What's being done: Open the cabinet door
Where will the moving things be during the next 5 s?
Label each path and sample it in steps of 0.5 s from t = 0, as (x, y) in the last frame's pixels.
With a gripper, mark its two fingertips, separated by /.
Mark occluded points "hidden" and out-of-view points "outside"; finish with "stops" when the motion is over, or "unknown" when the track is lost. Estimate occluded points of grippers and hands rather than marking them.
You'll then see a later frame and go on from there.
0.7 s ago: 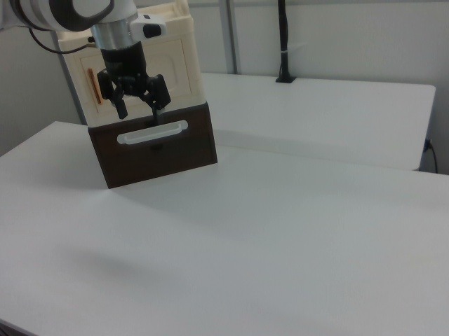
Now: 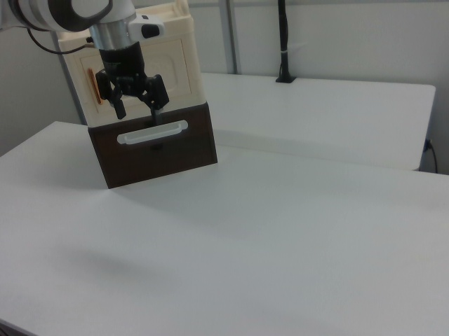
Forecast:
gripper: (159, 124)/(126, 119) (159, 124)/(125, 119) (158, 124)/(125, 119) (160, 124)/(125, 120) (160, 122)/(122, 122) (144, 111)/(108, 113) (132, 87)/(108, 87) (116, 77)/(93, 78) (104, 77)/(90, 78) (100, 77)/(87, 78) (96, 76)/(89, 77)

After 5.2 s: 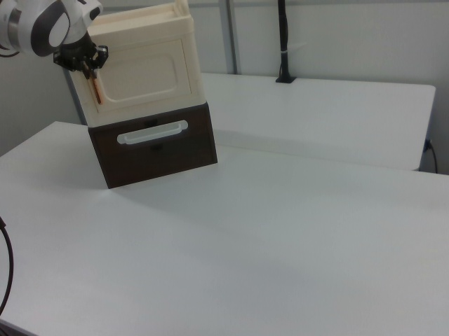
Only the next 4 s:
cream cabinet door with orange handle: (138, 76) (139, 78) (143, 80) (156, 84) (171, 87) (191, 84) (206, 81) stops
gripper: (95, 76)/(90, 77) (95, 76)/(90, 77) (100, 85)/(95, 85) (122, 95)/(115, 95) (190, 104)/(156, 101) (221, 116)/(182, 110) (195, 124)/(158, 116) (162, 118)/(127, 110) (173, 119)/(139, 113)

